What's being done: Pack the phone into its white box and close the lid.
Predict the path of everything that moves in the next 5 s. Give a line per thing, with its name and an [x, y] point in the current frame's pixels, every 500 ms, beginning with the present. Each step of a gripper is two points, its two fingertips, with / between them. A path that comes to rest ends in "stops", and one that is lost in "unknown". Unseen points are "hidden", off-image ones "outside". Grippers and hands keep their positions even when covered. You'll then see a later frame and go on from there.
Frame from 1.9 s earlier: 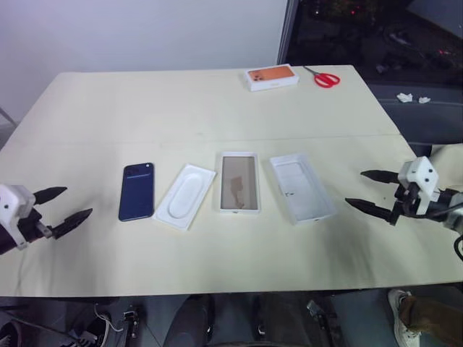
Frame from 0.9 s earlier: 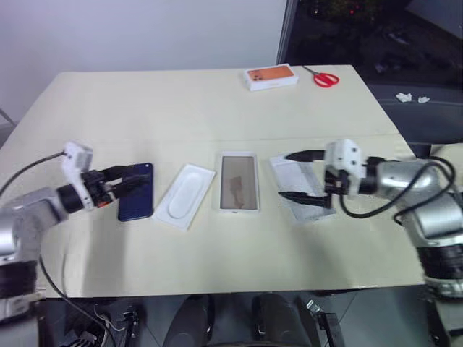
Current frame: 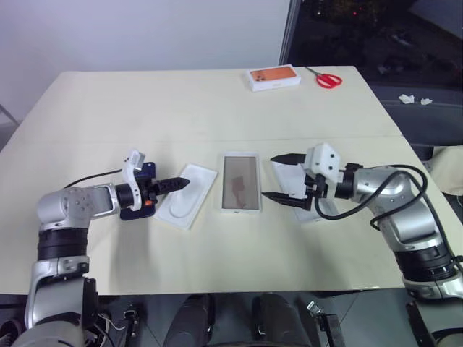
white insert tray: [185, 197] [189, 198] [195, 200] [184, 192] [175, 167] [177, 165] [179, 164] [192, 169] [211, 181] [224, 193] [223, 194]
white box base with brown interior: [239, 183] [239, 183] [247, 184] [247, 184] [248, 183] [236, 187] [224, 190] [221, 193] stops
left gripper: [187, 181]/[190, 181] [185, 187]/[189, 187] [184, 191]/[187, 190] [172, 184]/[175, 183] [161, 162]/[163, 161] [163, 160]/[165, 159] [165, 158]/[167, 157] [177, 164]/[180, 164] [196, 176]/[199, 175] [210, 179]/[213, 177] [192, 170]/[202, 170]
right gripper: [270, 160]/[261, 193] [270, 160]/[261, 193] [271, 159]/[261, 193] [271, 159]/[263, 193] [239, 189]/[234, 221] [227, 202]/[223, 222] [214, 215]/[212, 223] [229, 197]/[226, 213] [258, 179]/[252, 201] [260, 173]/[254, 195] [244, 172]/[240, 185]

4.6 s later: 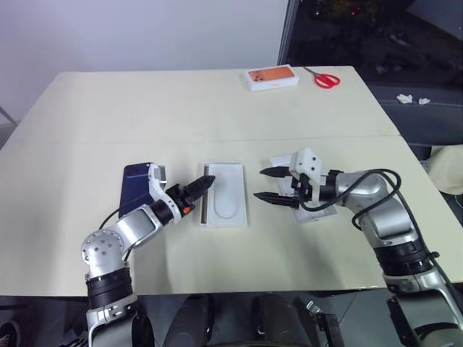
dark blue phone: [137, 192] [137, 192] [137, 192] [137, 192] [137, 192] [137, 192] [136, 192] [135, 192] [136, 193] [143, 191] [148, 189]
left gripper: [212, 179]/[216, 176] [187, 168]/[198, 169] [162, 160]/[177, 166] [157, 160]/[173, 169] [158, 162]/[173, 171] [149, 169]/[162, 173] [129, 174]/[132, 170] [123, 184]/[125, 179] [120, 192]/[124, 187] [131, 193]/[137, 186] [140, 194]/[148, 186]
right gripper: [259, 172]/[253, 194] [240, 172]/[237, 183] [219, 194]/[218, 198] [214, 199]/[214, 201] [216, 183]/[216, 185] [212, 183]/[212, 186] [195, 171]/[194, 174] [174, 185]/[174, 188] [158, 197]/[158, 200] stops

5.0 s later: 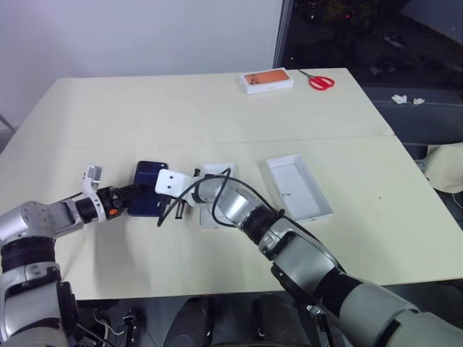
dark blue phone: [148, 189] [146, 190] [146, 189] [147, 189] [198, 187] [212, 187] [200, 174] [172, 166] [172, 167] [175, 170] [176, 172]
white insert tray: [221, 194] [221, 194] [221, 194] [221, 194] [221, 194] [223, 193] [222, 193] [224, 192] [226, 193] [220, 194] [210, 197]
white box base with brown interior: [221, 194] [221, 194] [221, 194] [221, 194] [221, 194] [223, 194] [222, 194] [224, 193] [226, 194] [220, 195] [210, 199]
left gripper: [140, 194]/[148, 186] [148, 196]/[152, 193] [148, 196]/[152, 194] [148, 195]/[150, 193] [199, 194]/[202, 192] [212, 196]/[215, 193] [203, 182]/[206, 179] [175, 174]/[178, 171] [174, 175]/[177, 172] [177, 178]/[180, 175] [179, 179]/[182, 176]
right gripper: [160, 197]/[160, 200] [159, 199]/[159, 202] [159, 200]/[159, 202] [146, 153]/[137, 163] [246, 168]/[240, 201] [258, 174]/[251, 206] [252, 186]/[246, 218] [227, 202]/[222, 235] [221, 214]/[219, 227] [214, 218]/[213, 226] [204, 220]/[202, 231]

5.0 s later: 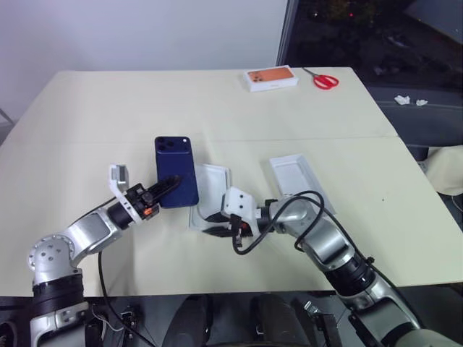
dark blue phone: [176, 172] [180, 174] [191, 197] [201, 197] [208, 200] [208, 201] [208, 202] [213, 202] [223, 203] [226, 204] [228, 204]
white insert tray: [210, 197] [209, 200] [208, 201] [208, 201] [208, 201] [208, 201] [208, 201] [213, 202] [223, 203] [227, 204] [228, 204]
white box base with brown interior: [210, 199] [209, 201] [208, 202] [208, 202] [208, 202] [208, 202] [208, 202] [213, 204] [223, 204] [227, 204] [229, 205]
left gripper: [179, 179]/[182, 176] [182, 181]/[185, 179] [193, 205]/[197, 202] [201, 206]/[205, 203] [197, 207]/[207, 202] [187, 201]/[194, 197] [173, 194]/[176, 194] [189, 205]/[191, 204] [201, 209]/[203, 208] [204, 208]/[207, 207] [206, 207]/[208, 207]
right gripper: [204, 220]/[202, 231] [212, 206]/[208, 231] [245, 196]/[240, 218] [245, 191]/[240, 214] [243, 190]/[237, 213] [242, 189]/[236, 211] [241, 188]/[235, 205] [235, 201]/[234, 206] [242, 200]/[242, 203] [247, 204]/[246, 206] [249, 206]/[248, 209]

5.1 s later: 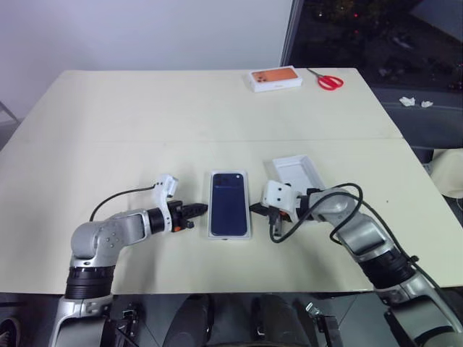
white box lid with blue phone picture: [302, 188] [302, 188] [302, 188] [302, 188] [302, 188] [303, 188] [298, 187] [264, 152] [220, 134] [182, 158] [176, 179]
left gripper: [206, 207]/[208, 207] [176, 202]/[179, 201] [170, 190]/[178, 198] [164, 179]/[177, 194] [164, 177]/[179, 195] [167, 180]/[183, 197] [169, 180]/[184, 196] [164, 171]/[181, 187] [153, 161]/[172, 176] [144, 154]/[163, 168] [139, 162]/[155, 173]
right gripper: [250, 207]/[249, 209] [267, 185]/[265, 191] [273, 188]/[268, 194] [278, 191]/[271, 196] [279, 195]/[272, 200] [279, 196]/[275, 199] [276, 199]/[273, 201] [250, 160]/[248, 160] [215, 142]/[212, 140] [178, 160]/[176, 159] [172, 181]/[170, 179]

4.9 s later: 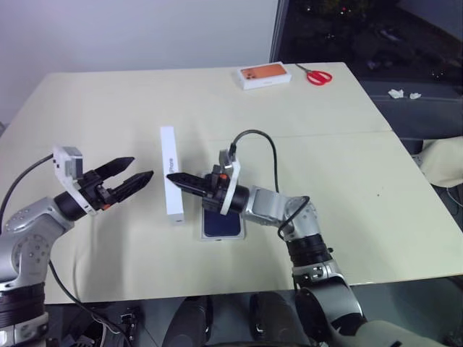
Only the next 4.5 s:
white box base with brown interior: [222, 205] [222, 205] [225, 205] [226, 205] [229, 205] [230, 205] [230, 205] [231, 205] [235, 205] hidden
white box lid with blue phone picture: [172, 175] [190, 193] [200, 194] [203, 196] [213, 199] [214, 202] [214, 202] [222, 202] [234, 203] [236, 203]
left gripper: [135, 158]/[154, 171] [158, 179]/[161, 180] [186, 189]/[188, 190] [193, 190]/[195, 192] [212, 190]/[214, 191] [194, 182]/[196, 183] [188, 192]/[190, 193] [198, 202]/[199, 204] [209, 203]/[211, 205] [203, 175]/[205, 177]
right gripper: [169, 178]/[166, 176] [187, 192]/[185, 190] [200, 194]/[197, 191] [221, 200]/[217, 192] [249, 191]/[247, 189] [253, 189]/[251, 190] [247, 195]/[246, 197] [246, 197]/[245, 199] [254, 195]/[254, 197] [264, 172]/[263, 174]

